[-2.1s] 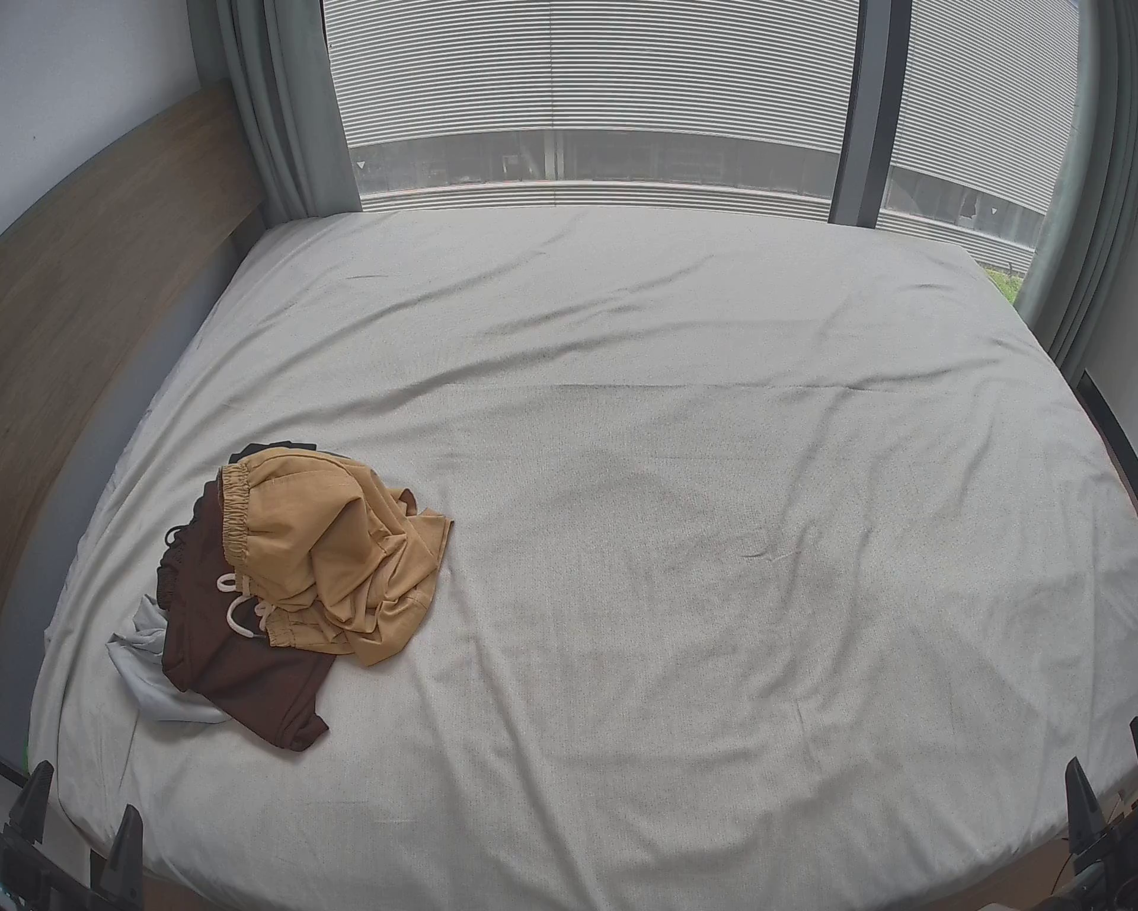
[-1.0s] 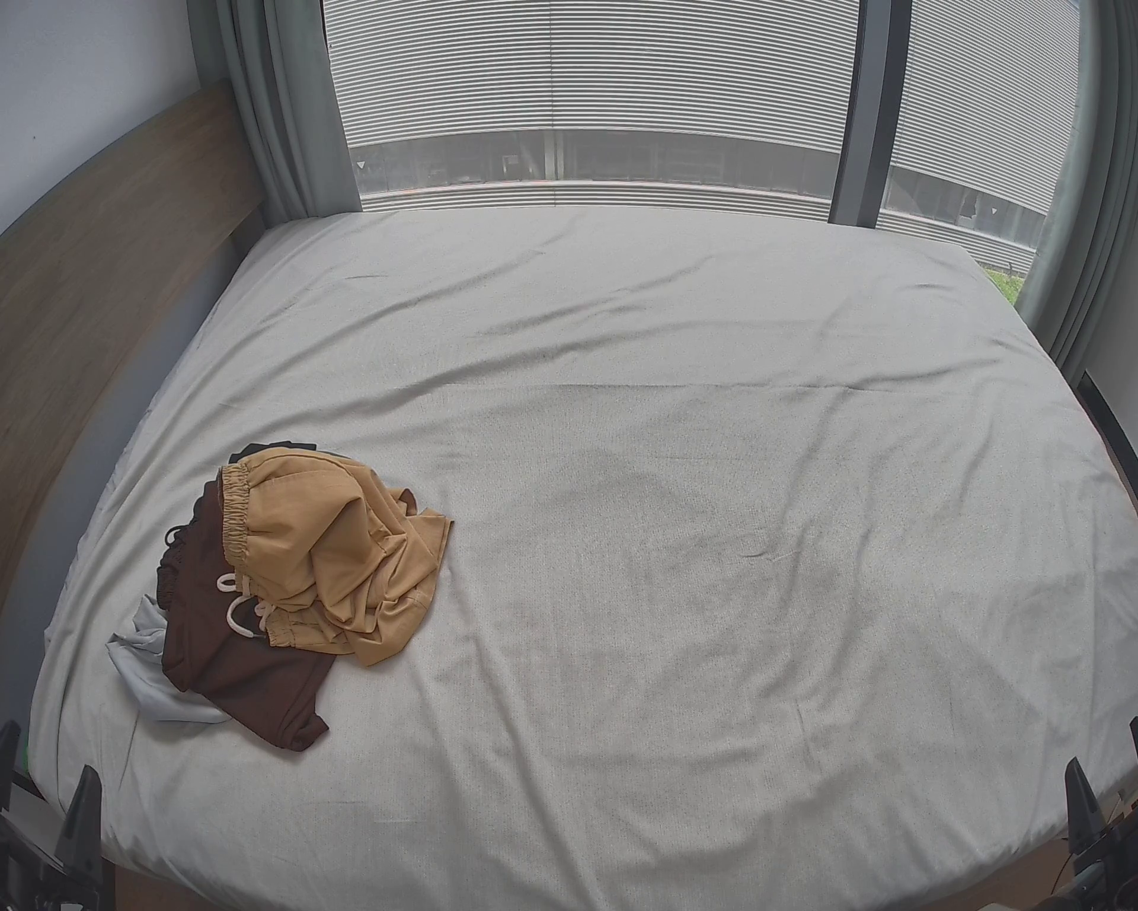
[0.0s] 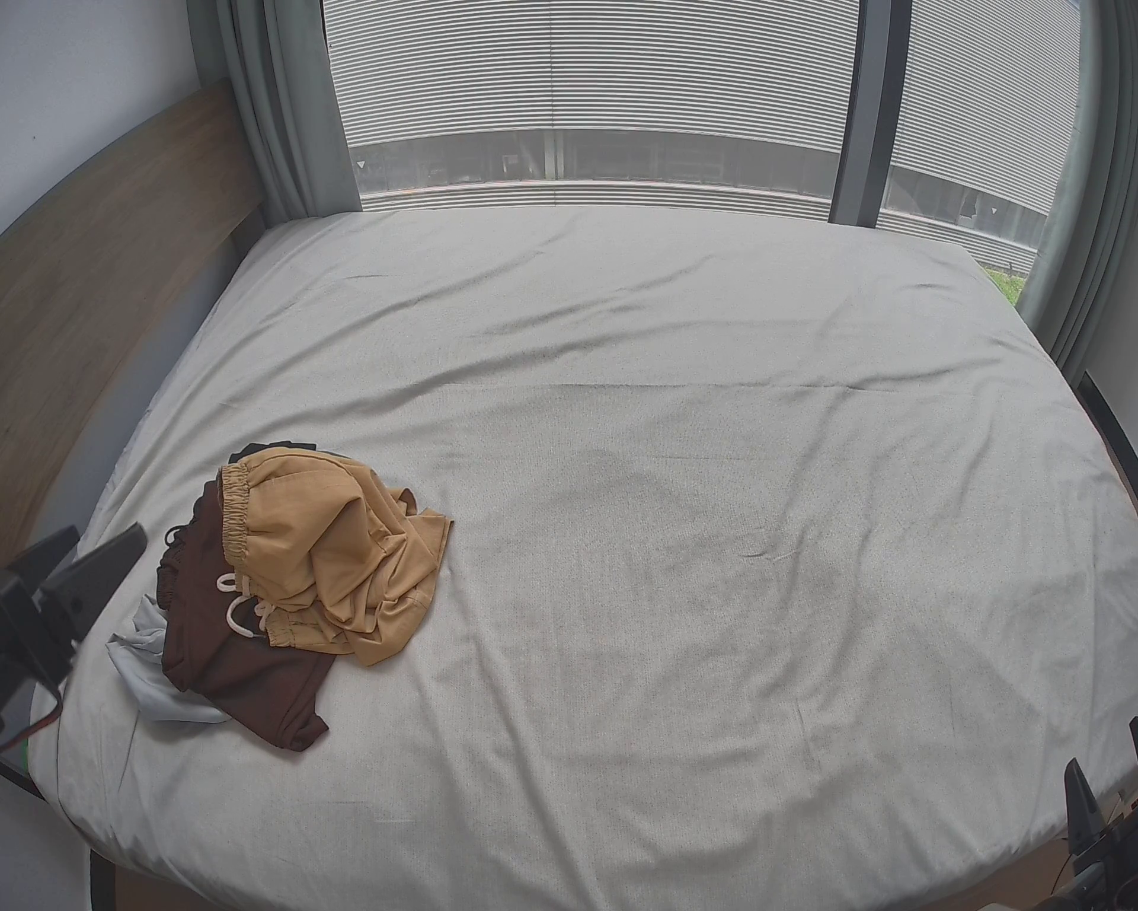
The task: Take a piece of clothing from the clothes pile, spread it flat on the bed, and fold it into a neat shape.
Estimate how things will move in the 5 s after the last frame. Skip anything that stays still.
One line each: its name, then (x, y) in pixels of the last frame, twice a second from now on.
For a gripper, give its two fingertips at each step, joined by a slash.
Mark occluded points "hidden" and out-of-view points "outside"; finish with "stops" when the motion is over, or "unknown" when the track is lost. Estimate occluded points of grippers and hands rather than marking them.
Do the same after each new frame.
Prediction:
robot's left gripper: (75, 530)/(137, 533) (177, 464)/(249, 449) (209, 481)/(272, 455) (205, 483)/(258, 446) (206, 495)/(253, 456) (211, 504)/(257, 466) (217, 493)/(263, 456) (229, 489)/(275, 453) (243, 487)/(288, 453) (271, 475)/(274, 472) (274, 454)/(276, 451)

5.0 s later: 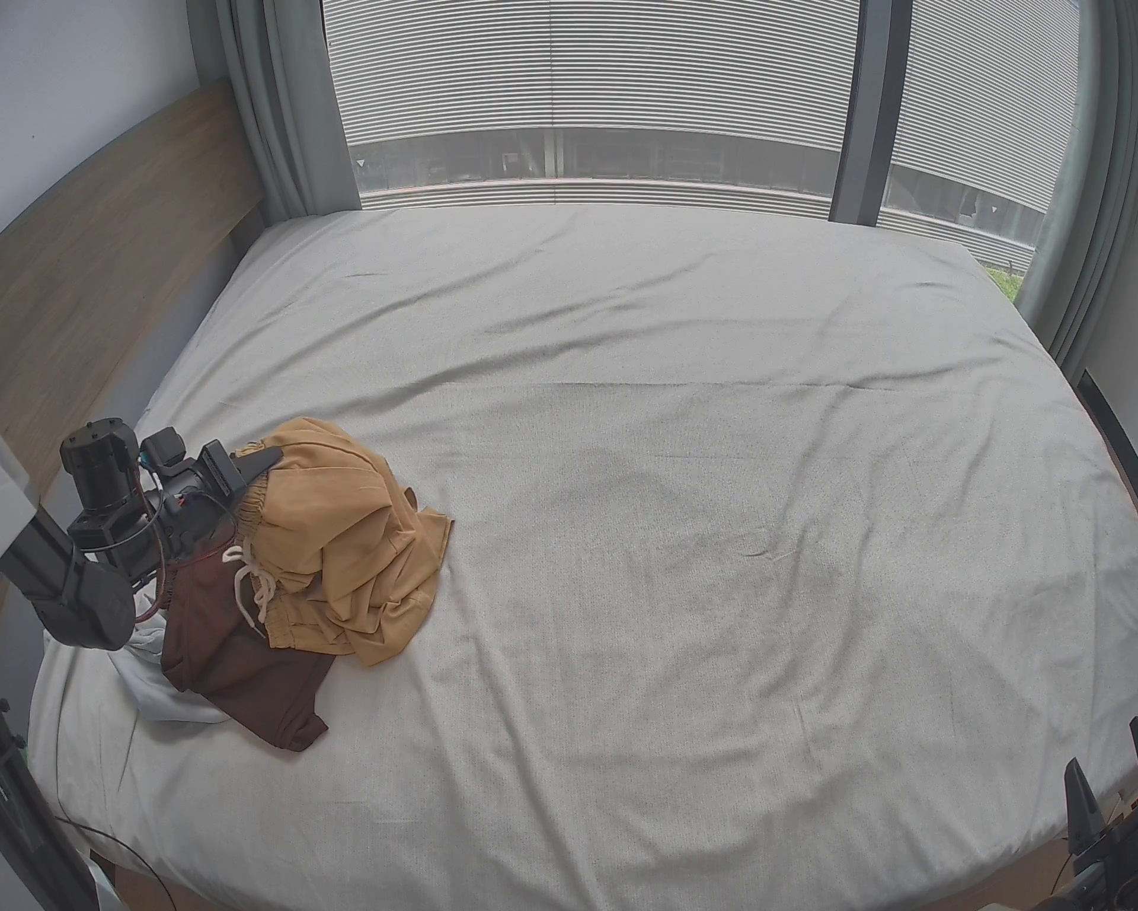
tan drawstring shorts: (338, 541) (340, 541) (349, 540) (357, 536) (410, 528) (493, 515) (589, 521) (701, 504) (733, 509) (700, 553) (648, 590)
robot's left gripper: (274, 454)/(276, 451) (282, 458)/(283, 455) (314, 445)/(314, 441) (306, 366)/(302, 360) (347, 318)/(343, 309) (454, 258)/(448, 248) (626, 245)/(621, 235) (749, 175)/(744, 163) (798, 194)/(793, 182) (770, 275)/(768, 267) (562, 349)/(560, 343)

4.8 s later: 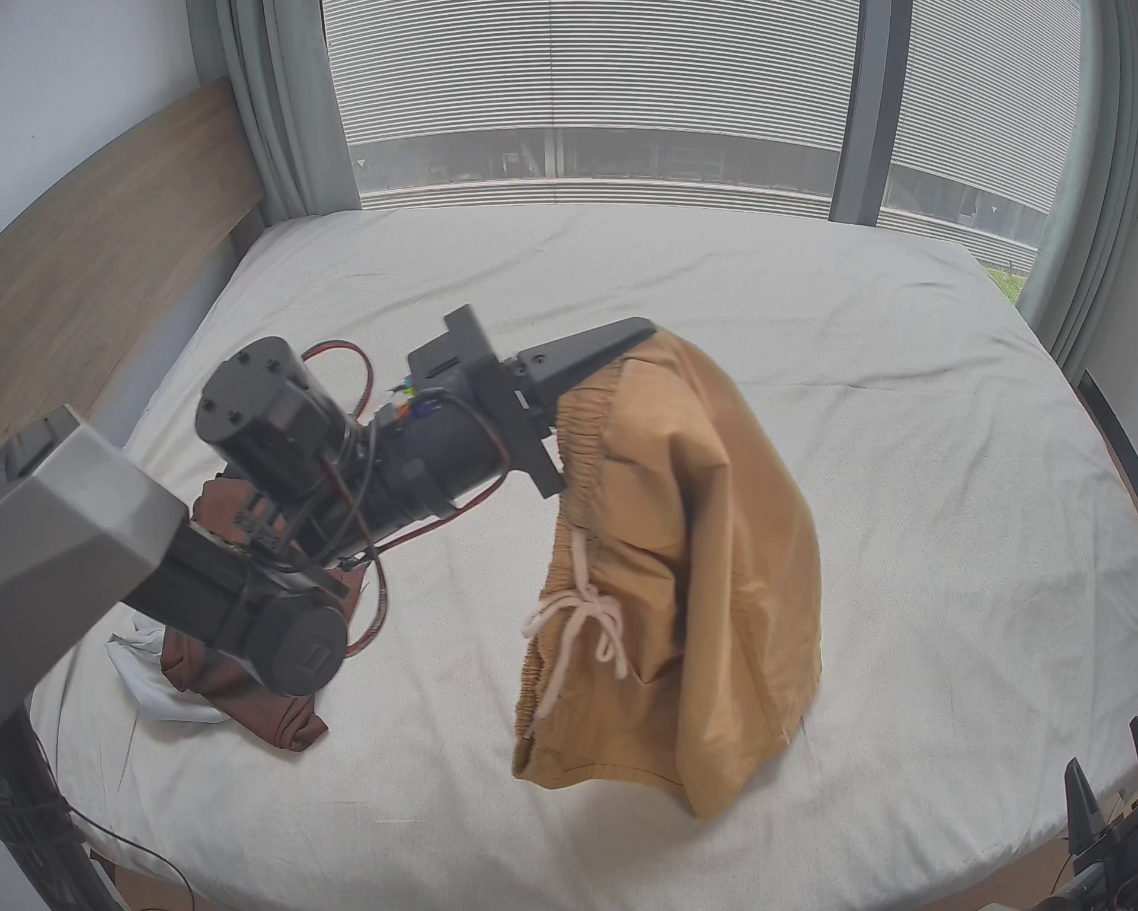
tan drawstring shorts: (681, 580) (599, 604) (531, 626) (525, 635) stops
robot's left gripper: (647, 332)/(645, 324) (460, 389)/(459, 384) (391, 430)/(390, 427) (379, 470)/(379, 467) (384, 473)/(384, 471) (383, 462)/(383, 460) (378, 452)/(378, 450) (375, 451)/(375, 449) (376, 456)/(376, 454) stops
robot's right gripper: (1077, 755)/(1136, 717) (1077, 756)/(1135, 717) (1076, 756)/(1135, 717) (1076, 756)/(1135, 717) (1107, 730)/outside (1127, 609)/outside (1016, 416)/(1040, 418) (872, 476)/(909, 493) (810, 504)/(849, 526) (757, 561)/(796, 584) (710, 633)/(752, 655)

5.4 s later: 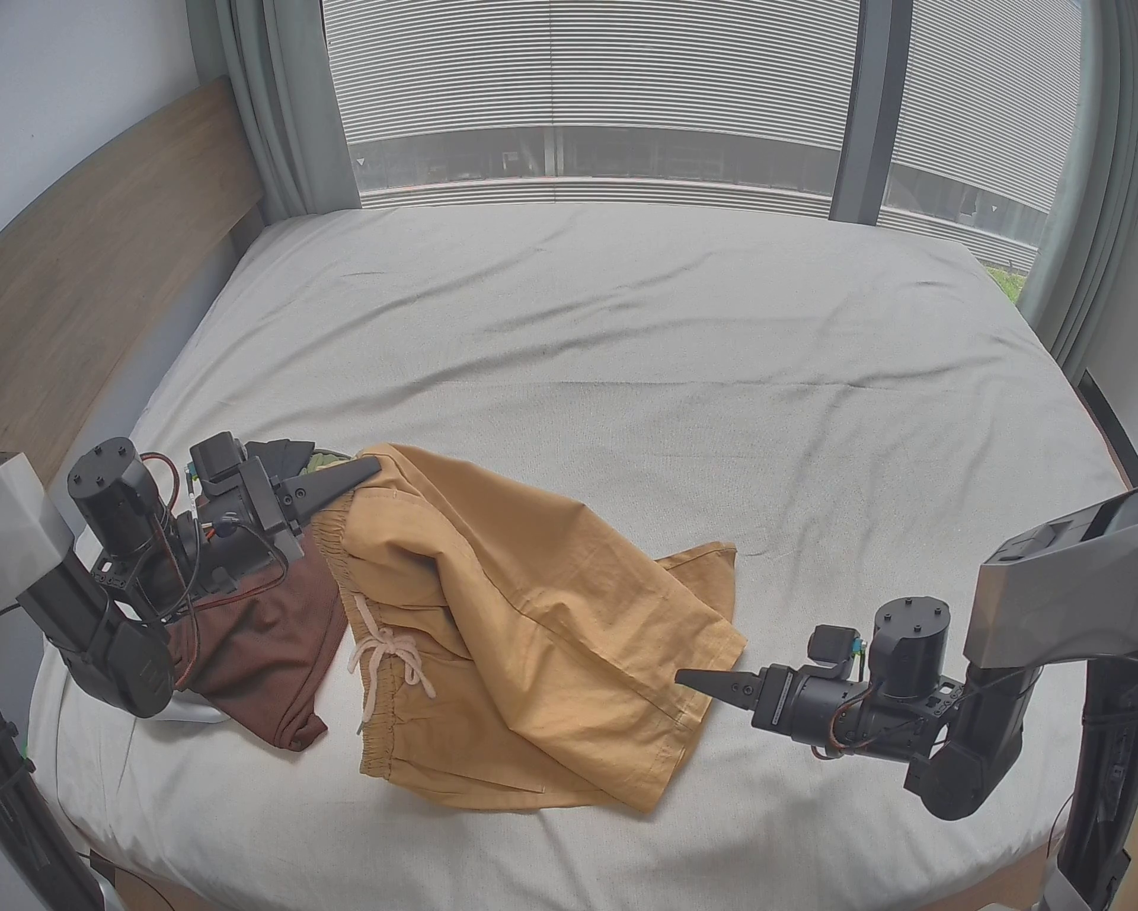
robot's right gripper: (682, 669)/(727, 686) (666, 701)/(714, 717) (647, 705)/(694, 723) (646, 675)/(691, 696) (638, 680)/(684, 700) (626, 689)/(673, 708) (677, 683)/(679, 684) (726, 628)/(728, 629) (689, 663)/(709, 672) (649, 665)/(691, 681) (621, 653)/(667, 667)

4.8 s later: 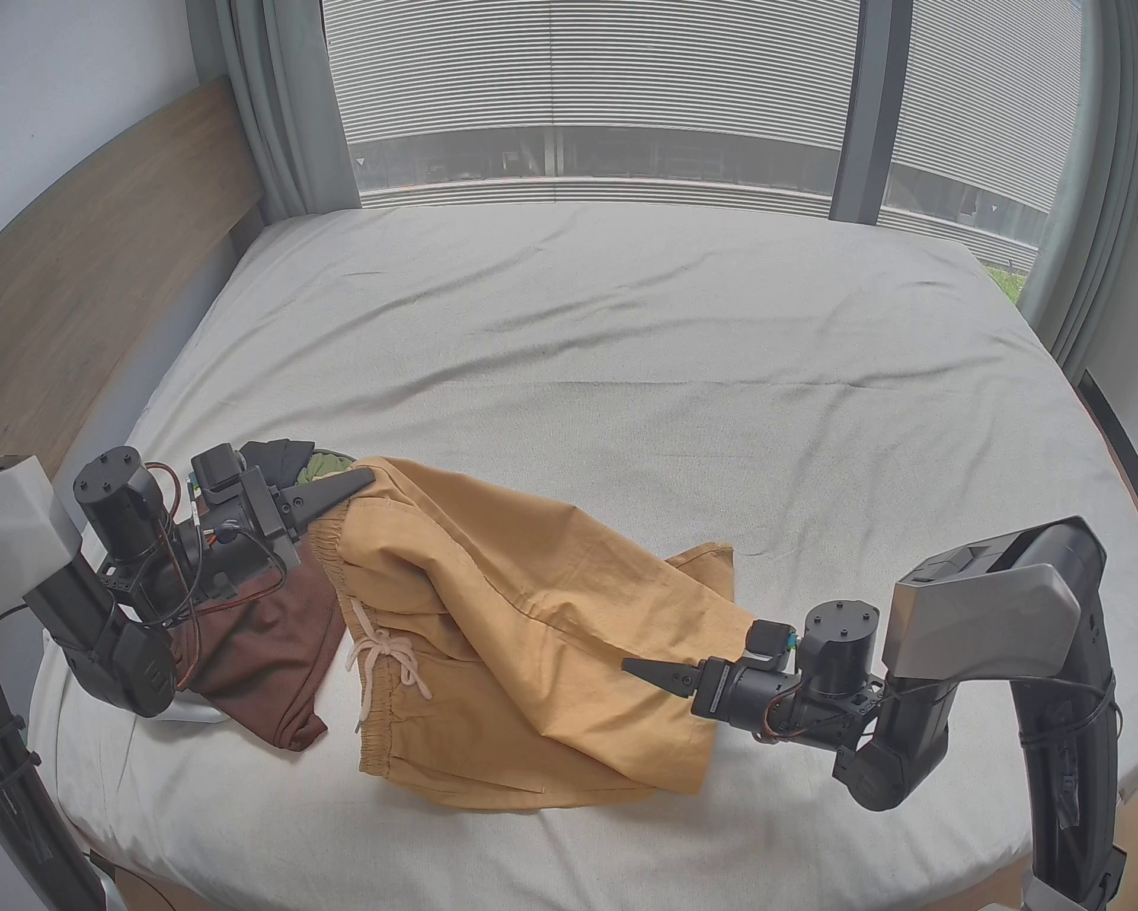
tan drawstring shorts: (526, 639) (526, 639) (526, 634) (535, 622) (546, 613) (556, 615) (561, 613) (563, 606) (567, 600) (572, 595) (577, 589)
robot's left gripper: (366, 476)/(367, 474) (366, 475)/(366, 473) (365, 472)/(365, 469) (368, 461)/(368, 459) (366, 481)/(366, 479) (375, 512)/(376, 513) (372, 508)/(373, 508) (356, 501)/(357, 501) (347, 484)/(348, 484) (345, 472)/(346, 471) (339, 468)/(341, 467)
robot's right gripper: (628, 659)/(673, 673) (635, 654)/(664, 663) (683, 618)/(686, 619) (738, 532)/(740, 533) (756, 516)/(757, 517) (778, 488)/(779, 490) (796, 474)/(797, 475) (814, 460)/(815, 462) (834, 448)/(834, 450) (850, 439)/(850, 441) (867, 431)/(868, 433)

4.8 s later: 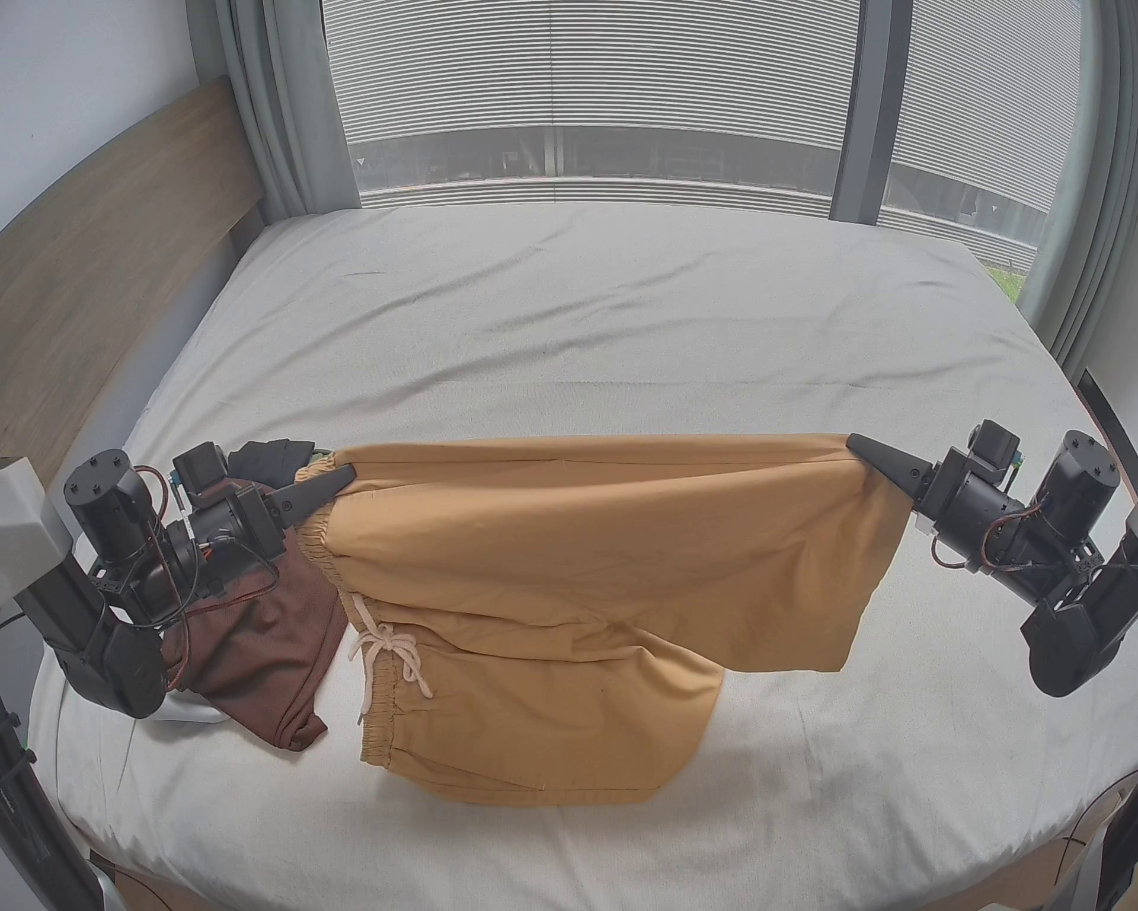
tan drawstring shorts: (576, 593) (578, 584) (575, 573) (571, 557) (569, 558) (568, 560) (566, 562) (564, 564) (551, 585) (549, 599) (549, 602)
robot's left gripper: (341, 469)/(343, 468) (341, 468)/(343, 468) (337, 450)/(339, 450) (331, 429)/(333, 428) (348, 438)/(350, 437) (357, 426)/(359, 425) (368, 417)/(370, 416) (374, 422)/(376, 421) (361, 424)/(388, 406) (362, 462)/(398, 434) (339, 497)/(380, 468)
robot's right gripper: (859, 434)/(860, 436) (867, 431)/(868, 432) (852, 403)/(852, 404) (833, 378)/(833, 380) (820, 383)/(821, 384) (803, 382)/(804, 383) (793, 384)/(794, 385) (784, 386)/(784, 387) (775, 363)/(795, 379) (781, 403)/(809, 415) (781, 460)/(819, 470)

